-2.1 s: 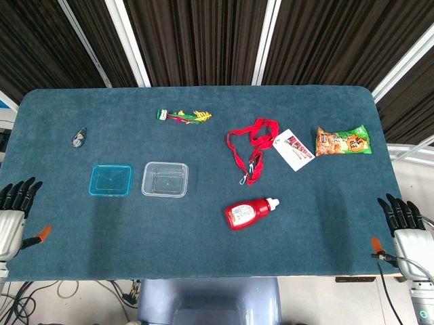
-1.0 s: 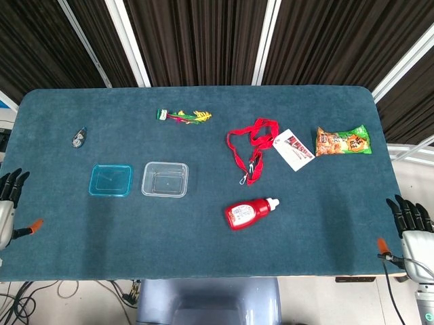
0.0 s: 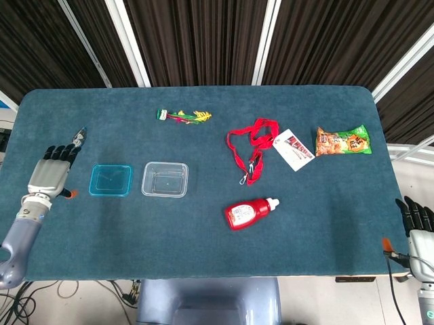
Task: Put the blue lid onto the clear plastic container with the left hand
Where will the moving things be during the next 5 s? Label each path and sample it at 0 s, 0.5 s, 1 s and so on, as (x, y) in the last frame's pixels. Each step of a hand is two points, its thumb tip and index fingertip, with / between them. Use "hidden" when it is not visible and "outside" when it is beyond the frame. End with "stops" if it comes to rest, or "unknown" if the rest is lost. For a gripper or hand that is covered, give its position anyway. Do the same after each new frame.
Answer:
blue plastic lid: (111, 180) (111, 180) (111, 180) (111, 180) (111, 180) (111, 180) (111, 180) (109, 180) (107, 179) (110, 174) (125, 170)
left hand: (76, 192)/(80, 148) (93, 193)/(99, 151) (101, 195)/(111, 154) (108, 199)/(119, 160) (110, 200)/(122, 161) (111, 200)/(122, 160) (111, 199)/(123, 160) (111, 198)/(121, 159) (108, 197)/(119, 157) (108, 192)/(121, 152) (122, 190)/(136, 147)

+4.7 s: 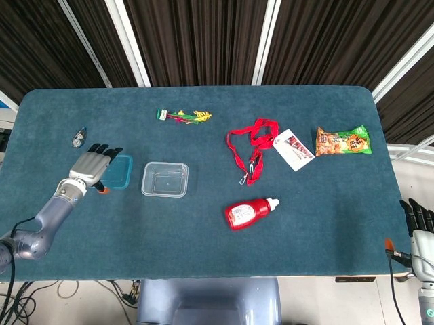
blue plastic lid: (111, 171) (133, 170) (152, 173) (160, 176) (162, 177) (163, 178) stops
left hand: (108, 190)/(122, 149) (130, 190)/(145, 147) (149, 193)/(164, 150) (157, 194)/(173, 152) (158, 195)/(175, 153) (159, 195)/(175, 154) (161, 196)/(176, 154) stops

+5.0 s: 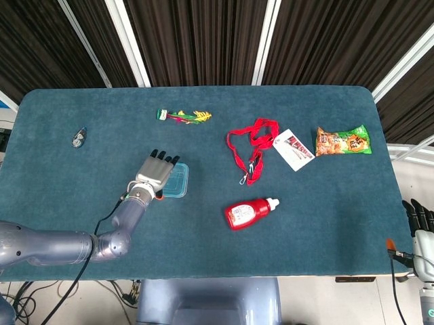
left hand: (163, 197)/(179, 156) (163, 198)/(179, 157) (163, 197)/(178, 157) (164, 197)/(179, 156) (166, 198)/(181, 157) (166, 198)/(181, 157) (166, 199)/(181, 159) (164, 199)/(180, 159) (162, 197)/(178, 157) (153, 187)/(170, 149) (152, 174)/(161, 158)

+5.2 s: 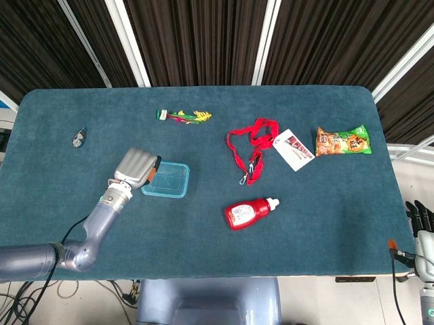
left hand: (155, 169)/(157, 165) (152, 171)/(156, 166) (156, 175)/(160, 169) (160, 176)/(164, 172) (161, 175)/(164, 171) (162, 172)/(165, 169) (163, 169)/(166, 167) (163, 168)/(166, 166) (165, 169)/(167, 167) (167, 167)/(169, 165) (158, 175)/(160, 173)

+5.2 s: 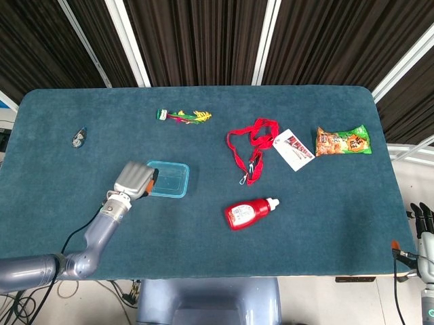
left hand: (153, 180)/(155, 178) (151, 186)/(153, 184) (156, 188)/(158, 186) (158, 189)/(160, 187) (158, 189)/(160, 188) (159, 189)/(160, 188) (159, 189)/(161, 188) (159, 188)/(160, 187) stops

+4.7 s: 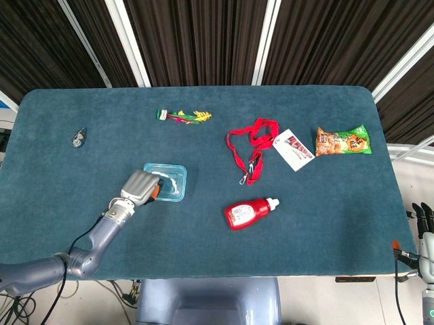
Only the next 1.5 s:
left hand: (159, 186)/(160, 186) (159, 184)/(160, 185) (157, 174)/(159, 175) (130, 175)/(136, 151)

